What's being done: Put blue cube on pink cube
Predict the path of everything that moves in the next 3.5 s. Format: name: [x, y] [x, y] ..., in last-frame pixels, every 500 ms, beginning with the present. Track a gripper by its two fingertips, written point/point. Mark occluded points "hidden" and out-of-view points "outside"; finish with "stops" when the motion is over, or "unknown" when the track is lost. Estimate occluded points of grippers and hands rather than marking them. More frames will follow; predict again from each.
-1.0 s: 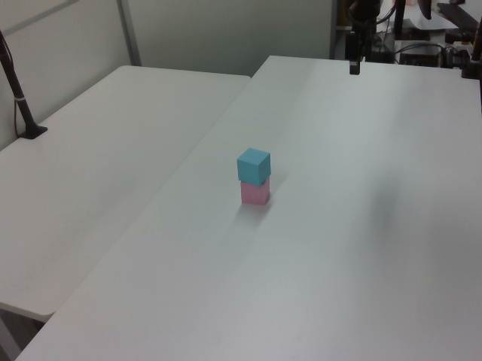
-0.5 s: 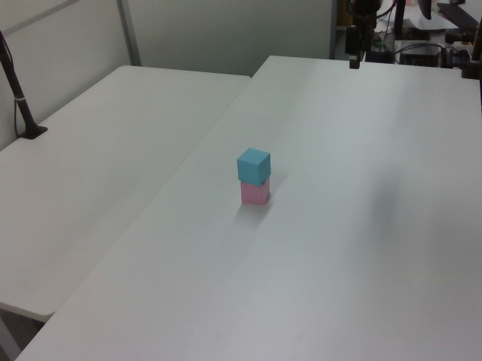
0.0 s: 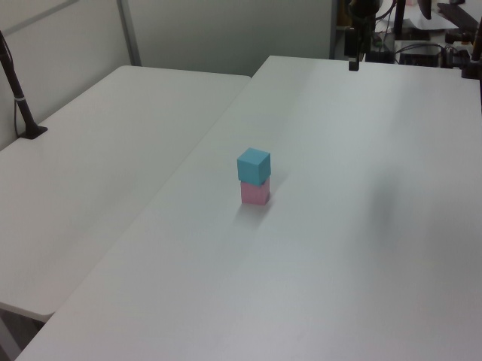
robot gripper: [353, 69]/[364, 54] [352, 73]/[363, 57] [351, 75]/[362, 58] [333, 83]/[345, 65] [291, 97]/[308, 81] [288, 98]/[306, 82] [292, 98]/[309, 81] [300, 96]/[316, 79]

